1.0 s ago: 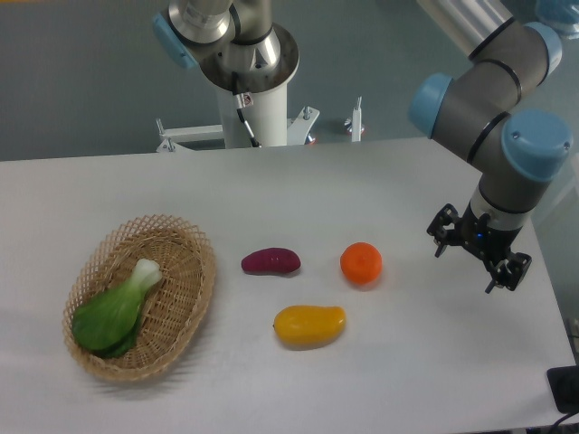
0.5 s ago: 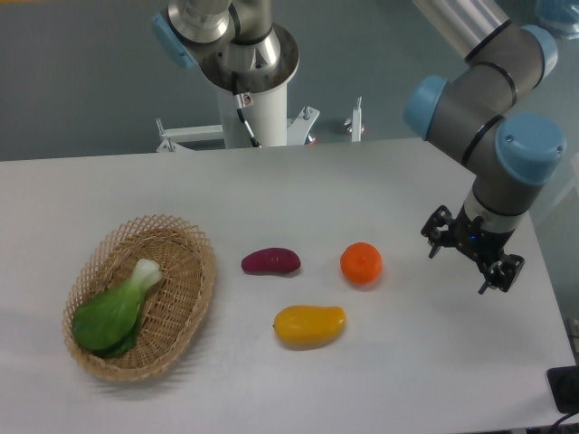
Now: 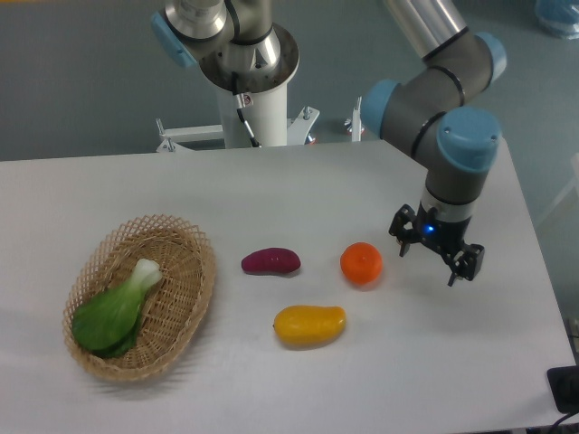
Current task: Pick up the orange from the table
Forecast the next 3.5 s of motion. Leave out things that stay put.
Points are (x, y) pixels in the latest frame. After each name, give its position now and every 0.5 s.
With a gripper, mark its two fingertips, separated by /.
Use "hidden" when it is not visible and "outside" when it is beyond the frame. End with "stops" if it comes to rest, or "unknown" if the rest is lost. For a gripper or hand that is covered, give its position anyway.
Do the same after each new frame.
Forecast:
orange: (361, 264) (361, 264) (361, 264) (361, 264) (361, 264) (363, 265) (392, 275) (413, 288)
gripper: (453, 282)/(408, 256) (420, 273)/(379, 246) (398, 269)/(360, 241) (385, 272)/(348, 243) (379, 274)/(343, 246) (375, 273)/(352, 256) (407, 283)/(381, 266) (432, 297)/(404, 281)

